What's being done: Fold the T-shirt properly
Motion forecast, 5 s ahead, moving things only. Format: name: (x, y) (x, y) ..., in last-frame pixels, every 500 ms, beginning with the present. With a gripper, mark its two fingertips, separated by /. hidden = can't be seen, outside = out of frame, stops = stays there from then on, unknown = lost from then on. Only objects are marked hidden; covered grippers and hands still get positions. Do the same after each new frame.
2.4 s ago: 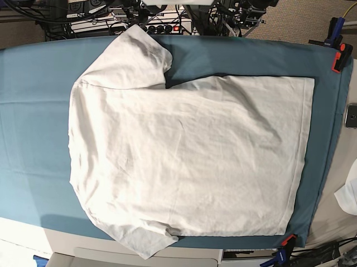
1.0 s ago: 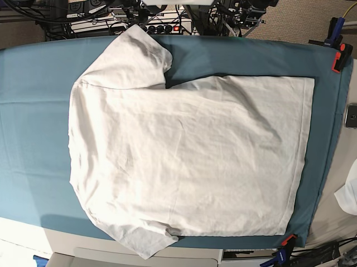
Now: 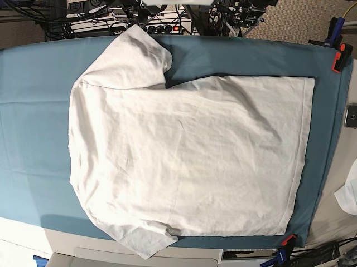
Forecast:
robot's left gripper: (234, 23)/(233, 23) (234, 23)/(233, 23) (234, 25)/(233, 25) (250, 5)/(250, 5) outside (267, 14)/(267, 14) (274, 24)/(273, 23) (278, 25)/(277, 24) (278, 29)/(278, 28) (298, 53)/(285, 47) (326, 84)/(313, 82)
robot's right gripper: (147, 14)/(146, 14) (147, 14)/(146, 14) (146, 16)/(146, 16) (116, 2)/(116, 2) (78, 5)/(78, 5) (33, 61)/(33, 60) (77, 54)/(77, 54) (101, 65)/(96, 61) (106, 62)/(101, 58) (103, 56)/(103, 56) (103, 55)/(102, 55)

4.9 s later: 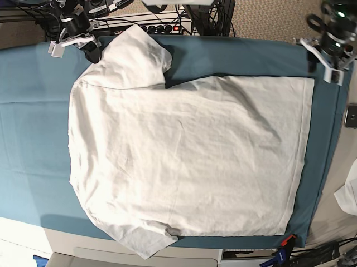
white T-shirt: (181, 150) (181, 150) (181, 150) (181, 149) (180, 146) (179, 143) (177, 132) (176, 120) (175, 113) (174, 113) (172, 118)
robot's left gripper: (325, 79)/(311, 76) (325, 90)/(315, 91) (326, 88)/(317, 90) (322, 89)/(313, 90) (303, 93)/(299, 93) (302, 91)/(300, 91) (312, 75)/(311, 74) (305, 56)/(303, 55) (299, 43)/(298, 43) (298, 49)/(297, 49) (300, 73)/(298, 73)
robot's right gripper: (103, 56)/(102, 55) (103, 56)/(102, 55) (102, 55)/(102, 55) (102, 55)/(102, 55) (102, 55)/(102, 55) (100, 45)/(100, 45) (91, 25)/(90, 25) (92, 10)/(92, 10) (92, 1)/(92, 1) (74, 7)/(74, 7) (75, 48)/(74, 48)

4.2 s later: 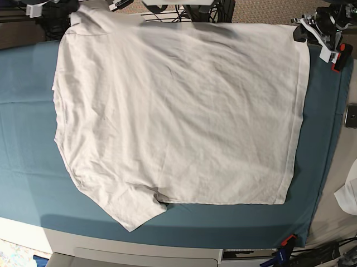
white T-shirt: (175, 111) (173, 115) (172, 120) (170, 128) (171, 133) (171, 138) stops
robot's left gripper: (299, 42)/(297, 41) (299, 63)/(298, 62) (292, 73)/(290, 72) (299, 85)/(297, 84) (304, 90)/(303, 90) (305, 94)/(303, 94) (310, 101)/(302, 101) (321, 105)/(307, 104) (319, 104)/(305, 103) (319, 103)/(305, 103) (321, 88)/(307, 89)
robot's right gripper: (80, 4)/(80, 3) (76, 22)/(75, 22) (80, 71)/(79, 71) (82, 94)/(82, 94) (78, 111)/(77, 111) (78, 122)/(77, 122) (84, 123)/(83, 123) (61, 121)/(53, 118) (58, 97)/(50, 92) (68, 92)/(63, 87) (72, 90)/(70, 89)

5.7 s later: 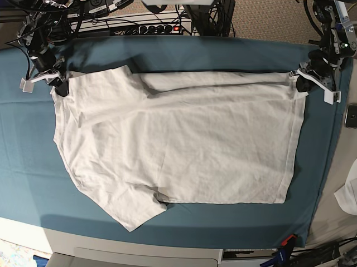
white T-shirt: (171, 140) (167, 133) (165, 124) (166, 118) stops
robot's left gripper: (303, 92)/(301, 92) (303, 86)/(301, 87) (300, 74)/(298, 74) (303, 65)/(302, 65) (311, 63)/(301, 65) (327, 69)/(316, 69) (345, 109)/(333, 109) (317, 157)/(306, 158) (306, 187)/(298, 193) (288, 173)/(280, 179) (272, 175)/(271, 176)
robot's right gripper: (71, 90)/(70, 90) (67, 80)/(66, 79) (57, 71)/(56, 70) (58, 60)/(57, 59) (55, 62)/(50, 61) (37, 79)/(30, 76) (25, 102)/(18, 99) (46, 135)/(38, 134) (91, 150)/(81, 152) (99, 150)/(90, 152) (78, 150)/(63, 151)

